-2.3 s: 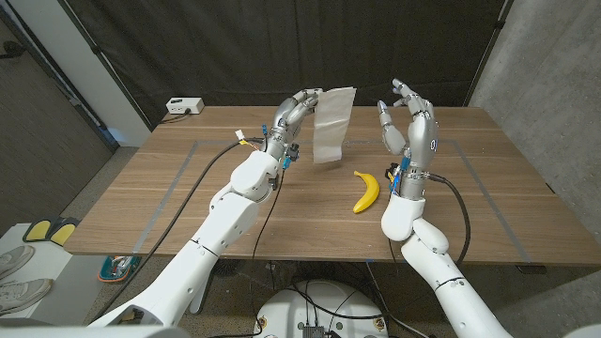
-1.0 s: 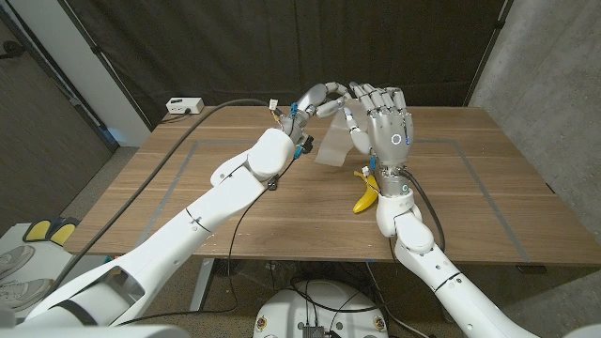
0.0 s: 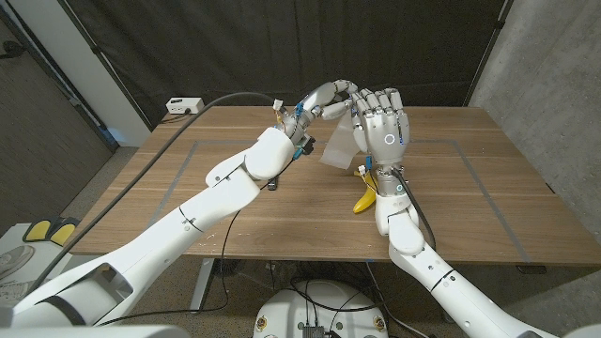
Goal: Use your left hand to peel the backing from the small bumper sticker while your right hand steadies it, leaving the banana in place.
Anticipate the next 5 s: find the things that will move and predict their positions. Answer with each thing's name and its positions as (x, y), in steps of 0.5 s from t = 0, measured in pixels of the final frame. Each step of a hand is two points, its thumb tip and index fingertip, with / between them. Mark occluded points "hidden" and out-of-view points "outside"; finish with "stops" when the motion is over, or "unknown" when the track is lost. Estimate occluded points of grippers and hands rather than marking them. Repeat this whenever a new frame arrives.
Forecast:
yellow bumper sticker with white backing: (348, 133) (349, 133) (354, 129) (366, 111) (367, 140) (357, 139) (352, 139) (349, 142) (347, 147) (349, 146) (349, 141)
left robot hand: (351, 102)/(356, 98) (353, 102)/(357, 98) (351, 101)/(356, 99) (352, 102)/(354, 98) (349, 105)/(348, 98) (347, 106)/(344, 99) (348, 106)/(349, 102) (349, 105)/(355, 104) (346, 106)/(361, 108) (345, 106)/(362, 108) (345, 102)/(363, 102)
right robot hand: (354, 106)/(354, 94) (356, 108)/(356, 98) (356, 110)/(358, 103) (362, 110)/(362, 104) (371, 108)/(372, 103) (374, 107)/(375, 103) (371, 109)/(372, 105) (367, 112)/(368, 107) (365, 113)/(366, 107) (364, 111)/(366, 105) (364, 106)/(365, 100)

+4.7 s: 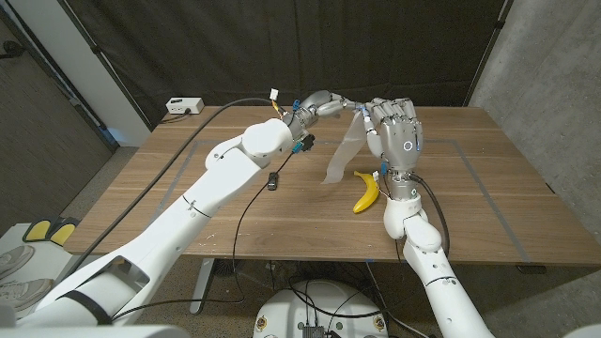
left robot hand: (345, 105)/(362, 107) (345, 100)/(364, 99) (346, 94)/(364, 98) (341, 96)/(360, 99) (335, 104)/(355, 103) (331, 110)/(349, 108) (334, 106)/(352, 106) (340, 104)/(356, 107) (345, 106)/(356, 109) stops

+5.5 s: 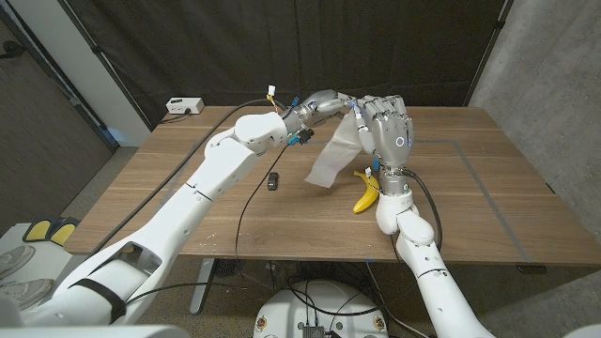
yellow bumper sticker with white backing: (340, 148) (333, 142) (333, 138) (339, 139) (338, 146) (339, 150) (348, 142) (354, 138) (358, 142) (363, 147) (363, 146)
left robot hand: (347, 105)/(355, 103) (340, 113)/(345, 110) (333, 120)/(336, 118) (328, 125)/(330, 122) (325, 124)/(327, 120) (326, 121)/(326, 116) (338, 109)/(337, 104) (345, 104)/(346, 98) (350, 106)/(352, 101) (354, 109)/(357, 104) (355, 108)/(358, 103)
right robot hand: (355, 106)/(356, 101) (357, 103)/(358, 98) (363, 99)/(365, 94) (377, 94)/(380, 89) (390, 91)/(396, 86) (398, 89)/(408, 83) (388, 95)/(401, 86) (375, 107)/(388, 101) (373, 109)/(383, 105) stops

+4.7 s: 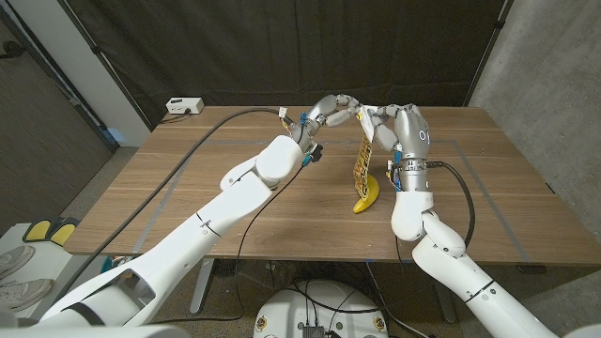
yellow bumper sticker with white backing: (364, 148) (362, 144) (367, 136) (375, 128) (380, 121) (375, 121) (373, 120) (371, 119) (365, 117) (362, 117) (357, 117)
left robot hand: (356, 110)/(360, 105) (355, 107)/(357, 102) (348, 110)/(351, 105) (339, 115)/(345, 111) (331, 118)/(340, 113) (332, 114)/(349, 107) (341, 111)/(360, 105) (347, 110)/(361, 105) (352, 109)/(356, 105) (347, 116)/(346, 111) (331, 125)/(329, 121)
right robot hand: (371, 112)/(377, 111) (378, 107)/(382, 107) (385, 102)/(389, 102) (392, 97)/(395, 97) (397, 93)/(400, 93) (392, 92)/(395, 94) (387, 93)/(392, 95) (386, 95)/(390, 96) (385, 96)/(390, 97) (387, 96)/(392, 97) (392, 94)/(395, 96)

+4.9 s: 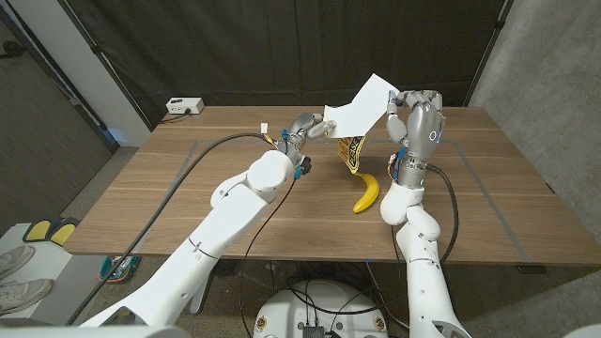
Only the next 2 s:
yellow bumper sticker with white backing: (358, 117) (353, 116) (349, 119) (347, 129) (347, 175)
left robot hand: (333, 124)/(332, 120) (322, 131)/(320, 126) (316, 136)/(313, 130) (313, 137)/(309, 132) (324, 126)/(313, 120)
right robot hand: (392, 94)/(395, 96) (392, 93)/(395, 96) (391, 92)/(394, 95) (387, 91)/(396, 88) (374, 89)/(410, 60)

